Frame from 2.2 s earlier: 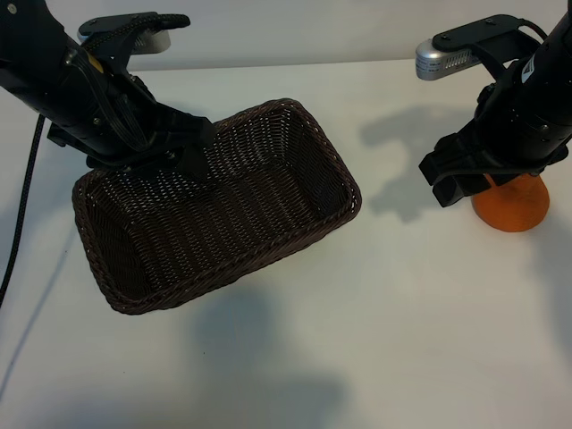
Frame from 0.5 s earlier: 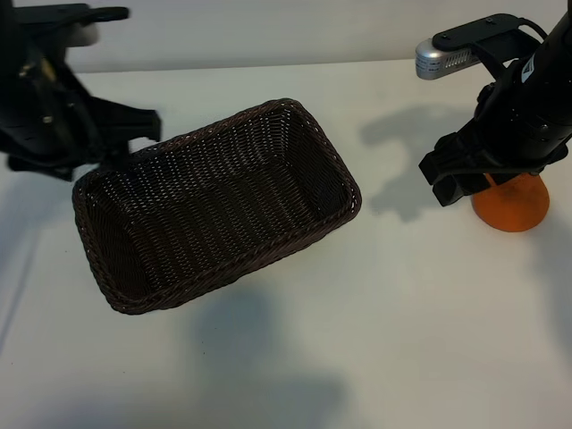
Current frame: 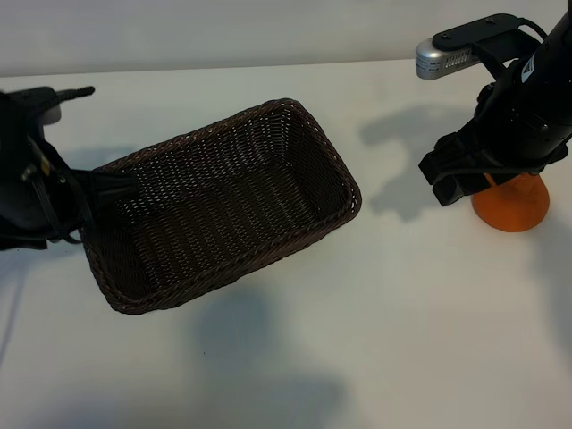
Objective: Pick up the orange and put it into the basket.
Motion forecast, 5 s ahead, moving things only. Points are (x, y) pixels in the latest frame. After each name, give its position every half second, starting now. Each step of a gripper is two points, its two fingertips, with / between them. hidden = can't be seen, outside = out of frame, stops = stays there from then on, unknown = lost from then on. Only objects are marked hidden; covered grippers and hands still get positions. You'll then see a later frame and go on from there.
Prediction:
dark brown wicker basket: (217, 206) (217, 206) (217, 206) (223, 206) (230, 206) (239, 212) (239, 217) (229, 208) (217, 191) (242, 164) (278, 167)
robot's left gripper: (50, 237)/(101, 226) (75, 241)/(122, 227) (74, 243)/(118, 227) (105, 258)/(147, 244) (115, 262)/(154, 250) (126, 254)/(151, 247) (134, 250)/(158, 243) (98, 212)/(121, 204) (109, 183)/(129, 172) (144, 165)/(162, 154) (201, 166)/(218, 155)

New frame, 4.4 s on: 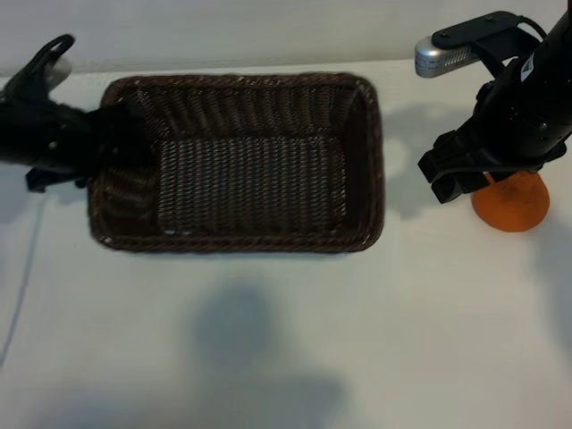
dark brown wicker basket: (238, 164) (273, 167) (301, 168) (306, 171) (310, 180) stops
robot's left gripper: (135, 170)/(153, 158) (199, 161)/(217, 150) (209, 178)/(226, 167) (212, 183)/(229, 171) (203, 167)/(238, 144) (166, 145)/(207, 128) (141, 126)/(183, 113) (128, 122)/(172, 114) (144, 122)/(189, 117) (49, 73)/(105, 78) outside

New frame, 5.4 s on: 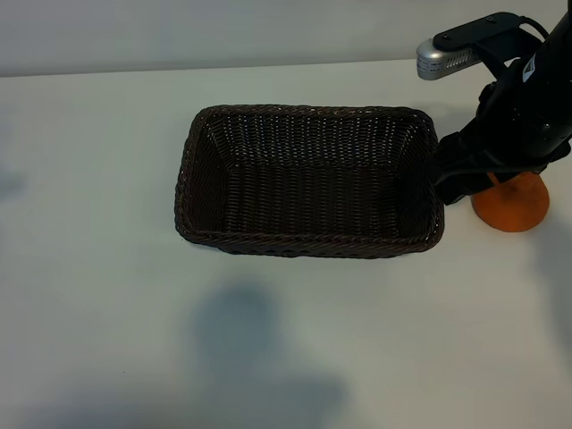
orange: (510, 198) (510, 198) (510, 198) (510, 198) (510, 198) (510, 198) (511, 198) (515, 190) (526, 168) (537, 146) (521, 138)
robot's right gripper: (447, 195)/(492, 177) (447, 193)/(491, 176) (447, 193)/(491, 175) (447, 193)/(491, 175) (466, 157)/(515, 143) (511, 149)/(558, 145) (496, 175)/(540, 172) (502, 195)/(527, 194) (517, 191)/(525, 190) (541, 130)/(549, 130) (521, 121)/(529, 120)

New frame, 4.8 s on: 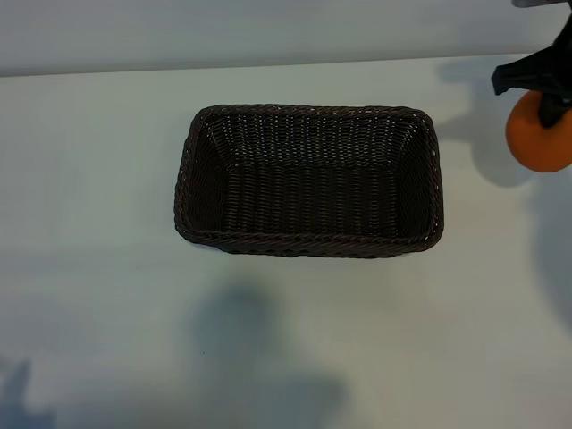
orange: (544, 131) (472, 153) (400, 175) (359, 190) (357, 196) (355, 201) stops
robot's right gripper: (544, 120)/(552, 119) (422, 131)/(429, 128) (361, 139)/(367, 136) (357, 189)/(363, 187) (352, 196)/(366, 189) (343, 207)/(386, 187) (334, 141)/(378, 121) (447, 96)/(492, 84) (565, 75)/outside outside outside

